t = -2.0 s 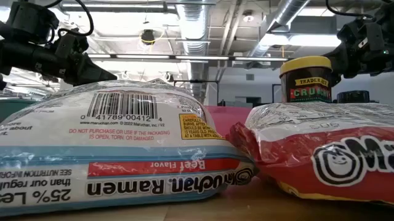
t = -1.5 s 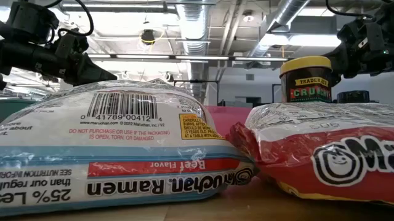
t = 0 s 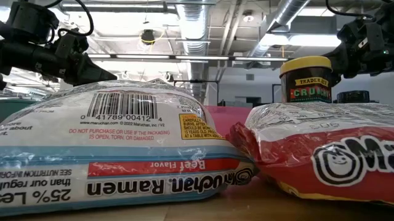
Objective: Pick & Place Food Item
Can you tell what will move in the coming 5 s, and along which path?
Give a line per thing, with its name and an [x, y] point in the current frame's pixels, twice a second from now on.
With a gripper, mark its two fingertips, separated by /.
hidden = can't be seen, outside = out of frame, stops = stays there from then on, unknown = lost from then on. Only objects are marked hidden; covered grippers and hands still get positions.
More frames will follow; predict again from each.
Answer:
robot's left gripper: [117, 80]/[117, 79] [117, 80]/[117, 79] [117, 80]/[117, 79] [117, 80]/[117, 79] [117, 80]/[117, 79] [117, 80]/[117, 79] [115, 84]/[115, 84] [120, 53]/[120, 52] [110, 12]/[110, 11] stops
robot's right gripper: [302, 66]/[302, 66] [302, 66]/[302, 66] [302, 67]/[302, 67] [302, 67]/[302, 67] [302, 67]/[302, 67] [302, 67]/[302, 67] [302, 67]/[302, 67] [304, 36]/[304, 36] [311, 12]/[311, 12] [306, 29]/[306, 29] [296, 44]/[296, 44]

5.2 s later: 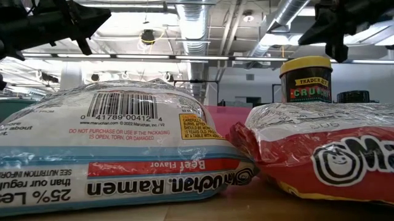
robot's right gripper: [299, 44]/[299, 44] [319, 52]/[319, 52] [372, 70]/[372, 70] [393, 75]/[393, 75] [365, 75]/[365, 76] [346, 79]/[354, 83] [342, 92]/[358, 97] [344, 105]/[360, 106] [347, 118]/[362, 117] [338, 115]/[352, 116] [338, 115]/[351, 116]

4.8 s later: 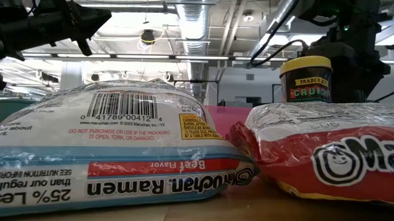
spice jar with black lid: [350, 118] [350, 118] [350, 118] [341, 92] [327, 74] [313, 69] hidden hidden hidden hidden hidden
robot's right gripper: [339, 115]/[351, 115] [339, 115]/[350, 115] [339, 115]/[351, 116] [337, 103]/[348, 105] [313, 59]/[321, 64] [294, 62]/[303, 64] [292, 74]/[301, 74] [293, 88]/[303, 89] [288, 101]/[298, 103] [303, 105]/[313, 104] [313, 118]/[324, 117]

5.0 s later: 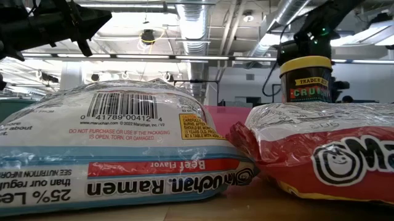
robot's right gripper: [313, 118]/[324, 117] [316, 112]/[327, 113] [312, 116]/[323, 118] [314, 120]/[325, 120] [315, 120]/[328, 120] [315, 120]/[327, 120] [315, 120]/[327, 120] [314, 120]/[327, 120] [314, 120]/[328, 120] [307, 110]/[320, 111] [293, 97]/[306, 98]

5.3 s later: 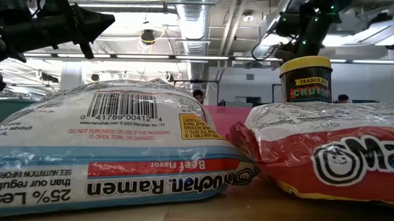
robot's right gripper: [283, 90]/[295, 93] [269, 71]/[278, 78] [265, 41]/[270, 57] outside/[251, 5] outside outside outside outside outside/[245, 6] [262, 20]/[267, 37] [276, 15]/[279, 39]

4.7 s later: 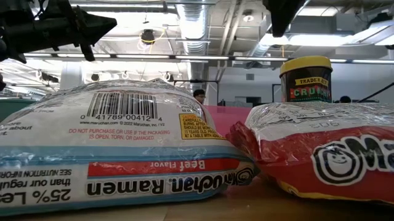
robot's right gripper: [275, 17]/[278, 40] [285, 26]/[287, 47] [289, 48]/[291, 63] [295, 60]/[295, 74] [295, 61]/[296, 76] [297, 62]/[298, 76] [298, 62]/[298, 76] [310, 83]/[308, 94] [302, 89]/[302, 99] [302, 98]/[301, 107] [305, 102]/[303, 109]

